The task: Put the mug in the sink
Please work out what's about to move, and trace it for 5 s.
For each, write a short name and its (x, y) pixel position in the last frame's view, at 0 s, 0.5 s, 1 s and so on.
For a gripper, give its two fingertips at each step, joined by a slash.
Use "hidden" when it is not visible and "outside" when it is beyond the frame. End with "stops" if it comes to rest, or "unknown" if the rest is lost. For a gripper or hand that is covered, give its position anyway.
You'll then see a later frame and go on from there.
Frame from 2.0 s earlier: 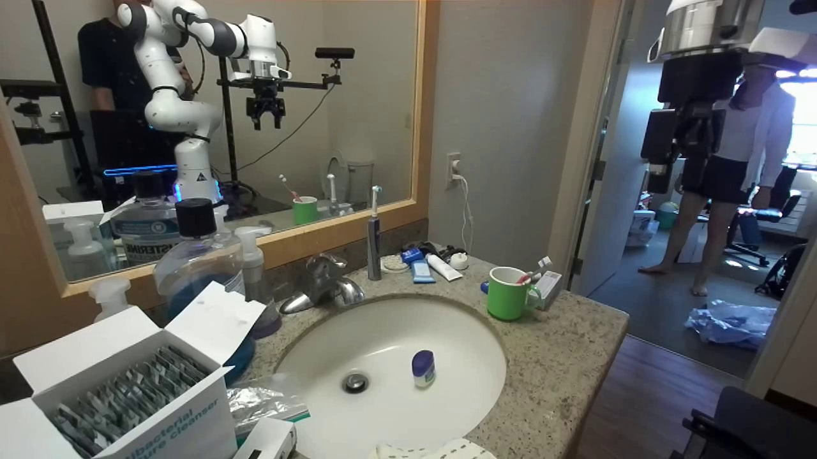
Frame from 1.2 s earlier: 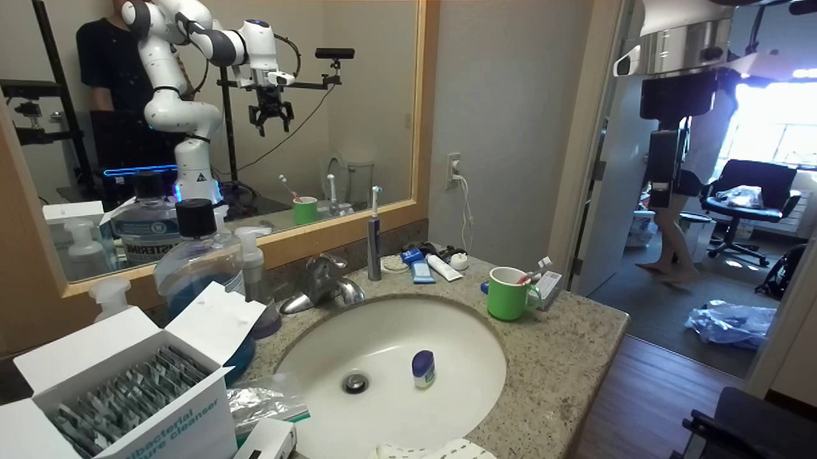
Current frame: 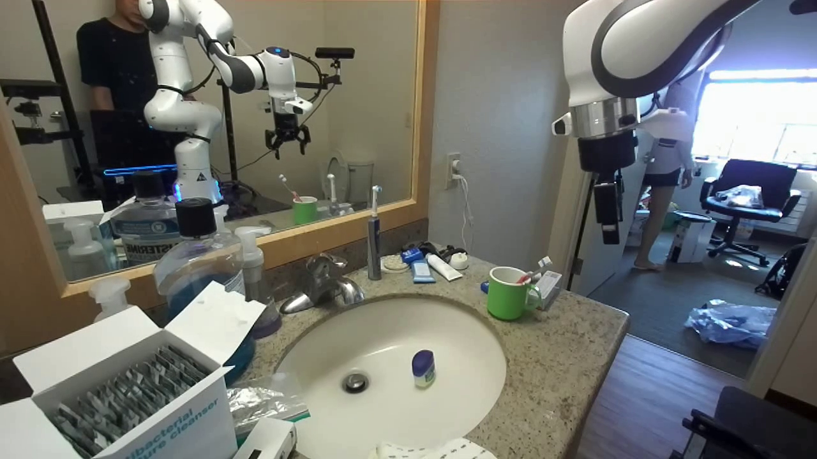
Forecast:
gripper: (613, 222)/(611, 243) (582, 244)/(584, 266) (568, 259)/(571, 281) (557, 270)/(560, 292) (555, 271)/(559, 293) (546, 278)/(552, 298) (540, 277)/(546, 295) (535, 283)/(539, 301) (532, 291)/(534, 301) (530, 290)/(530, 294) (522, 294)/(522, 298)

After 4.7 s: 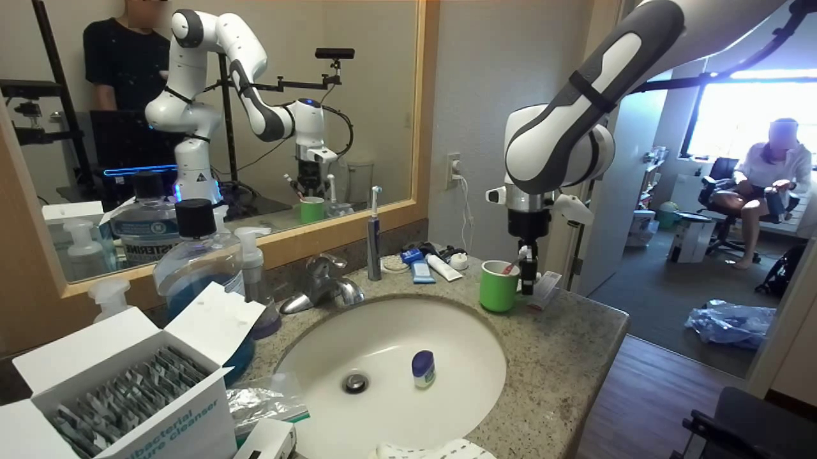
green mug holding a toothbrush: (500, 287) (490, 293) (479, 301) (466, 311) (456, 323) (453, 331) (452, 341) (445, 355) (436, 369) (426, 375) (424, 374)
gripper: (528, 290)/(528, 293) (519, 295)/(520, 299) (506, 301)/(508, 306) (494, 308)/(496, 313) (481, 323)/(483, 328) (480, 325)/(481, 330) (480, 335)/(482, 340) (473, 348)/(476, 353) (463, 362)/(466, 367) (452, 366)/(455, 371) (450, 366)/(453, 371)

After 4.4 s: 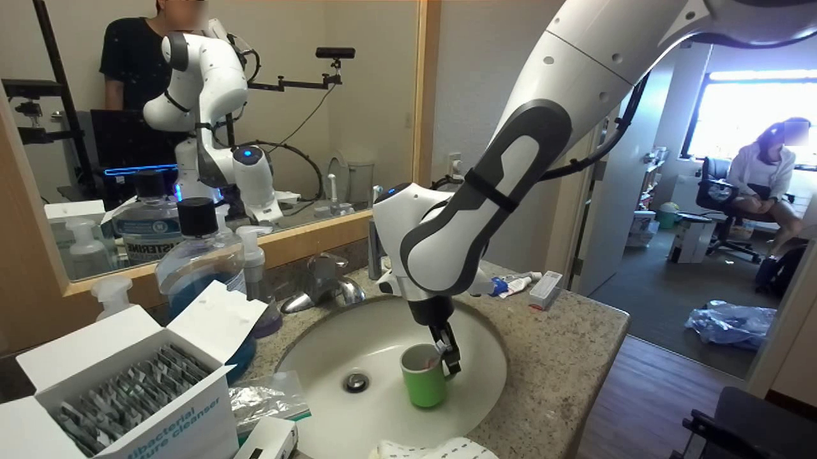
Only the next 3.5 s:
gripper: (453, 366)/(456, 371) (451, 366)/(454, 371) (447, 363)/(450, 369) (444, 357)/(454, 376) (440, 344)/(458, 371) (456, 328)/(478, 355) (473, 310)/(504, 336) (499, 299)/(539, 325)

